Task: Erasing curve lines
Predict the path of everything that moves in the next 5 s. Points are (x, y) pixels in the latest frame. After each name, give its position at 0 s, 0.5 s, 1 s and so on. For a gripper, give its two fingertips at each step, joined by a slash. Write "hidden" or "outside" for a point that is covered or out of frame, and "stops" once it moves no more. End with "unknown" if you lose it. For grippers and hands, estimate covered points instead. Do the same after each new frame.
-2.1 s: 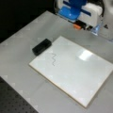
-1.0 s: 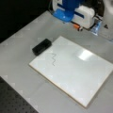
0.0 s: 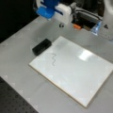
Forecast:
gripper: (49, 20)/(61, 27) (46, 18)/(57, 25) (41, 20)/(52, 28) (37, 23)/(48, 29) (38, 26)/(49, 32) (38, 29)/(48, 36) (37, 32)/(47, 38) (35, 35)/(44, 42) (34, 37)/(43, 43) (35, 39)/(44, 45) (35, 40)/(44, 46)

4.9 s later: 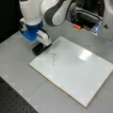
gripper: (35, 39)/(44, 46) (36, 42)/(44, 48) (36, 43)/(44, 49) (36, 44)/(45, 50) (37, 44)/(43, 48) (41, 46)/(42, 47) (42, 45)/(42, 45) (41, 41)/(44, 44) (40, 41)/(47, 47) (40, 42)/(48, 48) (40, 42)/(48, 49)

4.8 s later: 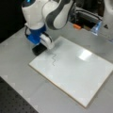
black whiteboard eraser: (42, 47) (42, 47) (42, 47) (42, 47) (42, 48) (42, 48) (42, 46) (42, 42) (42, 38) (43, 38) (44, 38)
gripper: (40, 42)/(48, 49) (40, 43)/(47, 49) (39, 43)/(47, 50) (39, 44)/(47, 50) (41, 45)/(45, 49) (41, 45)/(45, 49) (40, 43)/(45, 48) (41, 37)/(45, 42) (42, 35)/(45, 40) (42, 34)/(43, 39) (44, 36)/(45, 41)

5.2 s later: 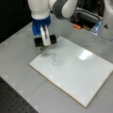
black whiteboard eraser: (45, 41) (49, 45) (52, 51) (53, 51) (55, 50) (56, 51) (56, 52) (55, 53) (55, 55) (56, 57) (56, 58)
gripper: (45, 38)/(47, 43) (49, 42)/(50, 48) (52, 48)/(53, 53) (53, 48)/(55, 53) (55, 46)/(56, 51) (56, 48)/(57, 53) (55, 50)/(56, 55) (55, 51)/(56, 56) (55, 53)/(57, 58) (56, 54)/(57, 59) (56, 55)/(57, 60)

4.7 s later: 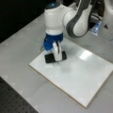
black whiteboard eraser: (56, 57) (56, 59) (56, 61) (56, 64) (58, 67) (58, 63) (55, 55) (53, 47) (47, 42) (42, 39) (40, 43)
gripper: (56, 54)/(57, 59) (55, 55)/(57, 60) (55, 58)/(57, 63) (56, 61)/(58, 66) (58, 64)/(60, 69) (60, 66)/(62, 71) (61, 56)/(63, 62) (52, 44)/(55, 50) (43, 37)/(48, 42) (39, 35)/(45, 39) (38, 40)/(44, 44)

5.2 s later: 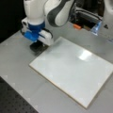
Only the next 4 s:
black whiteboard eraser: (39, 44) (39, 45) (40, 46) (41, 48) (41, 49) stops
gripper: (37, 42)/(43, 45) (37, 43)/(43, 46) (38, 44)/(44, 47) (39, 45)/(44, 48) (39, 46)/(45, 49) (38, 46)/(46, 51) (37, 44)/(44, 50) (33, 41)/(39, 49) (42, 39)/(51, 46)

